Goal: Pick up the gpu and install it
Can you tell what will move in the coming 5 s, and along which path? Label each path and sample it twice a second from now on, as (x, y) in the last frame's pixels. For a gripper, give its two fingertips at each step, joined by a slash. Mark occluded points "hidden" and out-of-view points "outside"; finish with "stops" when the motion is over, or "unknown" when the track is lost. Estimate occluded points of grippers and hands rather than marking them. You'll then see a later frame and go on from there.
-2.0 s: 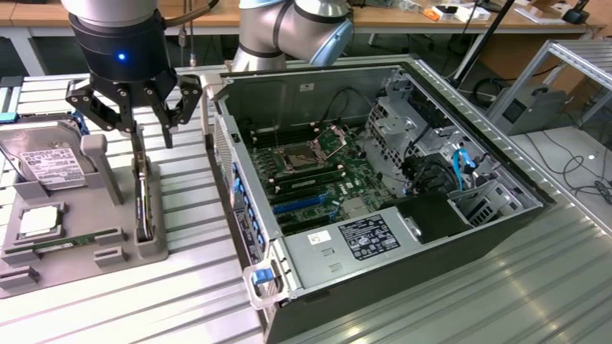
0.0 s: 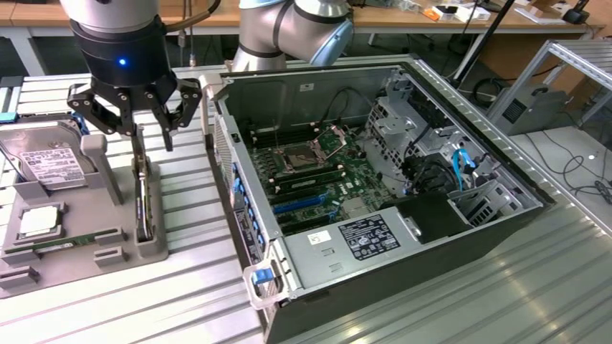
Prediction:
gripper: (167, 145)/(141, 148) (167, 146)/(141, 149) (167, 147)/(140, 150) (165, 148)/(139, 150) (163, 148)/(137, 151) (161, 151)/(135, 154) (160, 152)/(133, 155) (158, 153)/(132, 156) (157, 154)/(131, 157) stops

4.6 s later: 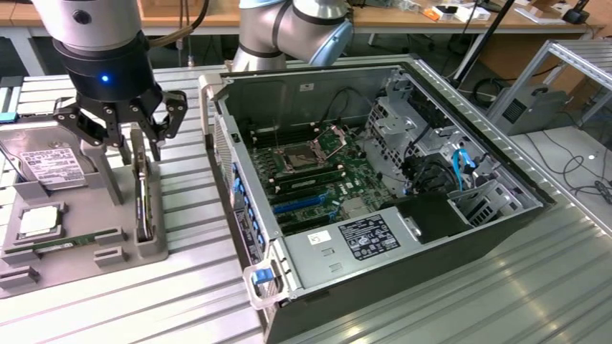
gripper: (155, 155)/(129, 158) (154, 156)/(128, 159) (153, 157)/(127, 160) (153, 158)/(126, 161) (152, 159)/(125, 162) (150, 160)/(124, 163) (150, 161)/(123, 164) (149, 161)/(123, 164) stops

